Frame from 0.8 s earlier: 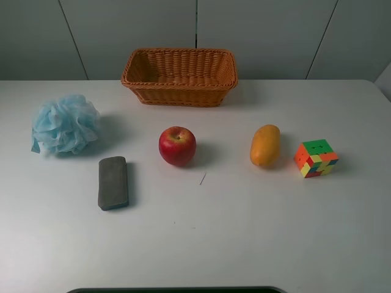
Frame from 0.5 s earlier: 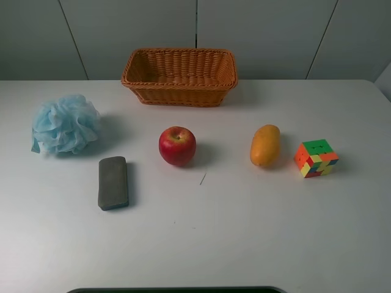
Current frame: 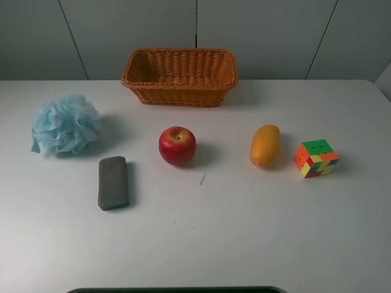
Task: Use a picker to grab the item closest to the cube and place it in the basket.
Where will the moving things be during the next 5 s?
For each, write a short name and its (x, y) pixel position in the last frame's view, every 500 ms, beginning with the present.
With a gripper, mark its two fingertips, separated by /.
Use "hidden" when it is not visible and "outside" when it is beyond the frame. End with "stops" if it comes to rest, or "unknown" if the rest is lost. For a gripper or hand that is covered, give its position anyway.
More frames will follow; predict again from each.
yellow-orange mango: (265, 145) (265, 145) (265, 145) (265, 145) (265, 145) (266, 146) (267, 140) (274, 77) hidden (190, 47) (190, 61)
black robot gripper: outside outside (275, 86)/(321, 84) (258, 118)/(300, 122) (247, 139)/(288, 143) (250, 146)/(283, 148) (252, 143)/(281, 144) (258, 77)/(288, 79) outside (187, 61)/(197, 52) (184, 64)/(201, 53)

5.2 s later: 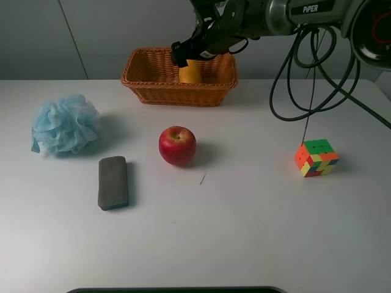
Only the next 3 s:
black robot gripper: (182, 67)/(203, 54) (183, 59)/(202, 45) outside outside outside outside outside

